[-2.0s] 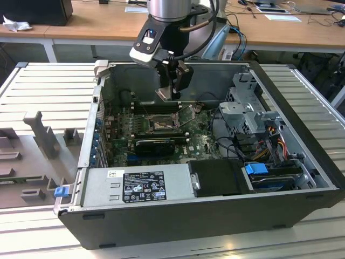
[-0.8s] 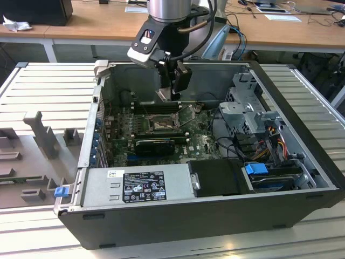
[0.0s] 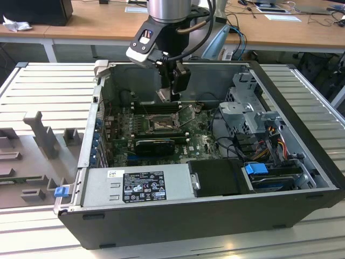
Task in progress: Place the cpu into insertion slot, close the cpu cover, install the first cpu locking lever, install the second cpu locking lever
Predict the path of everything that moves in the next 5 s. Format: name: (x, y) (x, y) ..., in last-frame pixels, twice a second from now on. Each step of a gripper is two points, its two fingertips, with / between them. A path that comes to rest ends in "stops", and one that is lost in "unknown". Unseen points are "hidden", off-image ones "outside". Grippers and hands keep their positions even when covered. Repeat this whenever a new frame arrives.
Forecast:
silver CPU chip: (167, 94) (168, 94) (168, 95) (168, 95) (168, 95) (168, 95) (168, 97) (168, 100) (168, 102) stops
gripper: (174, 101)/(166, 90) (173, 101)/(167, 90) (173, 101)/(167, 90) (173, 101)/(167, 90) (173, 102)/(168, 90) (173, 102)/(168, 91) (173, 104)/(168, 92) (172, 106)/(168, 95) (171, 109)/(168, 98) stops

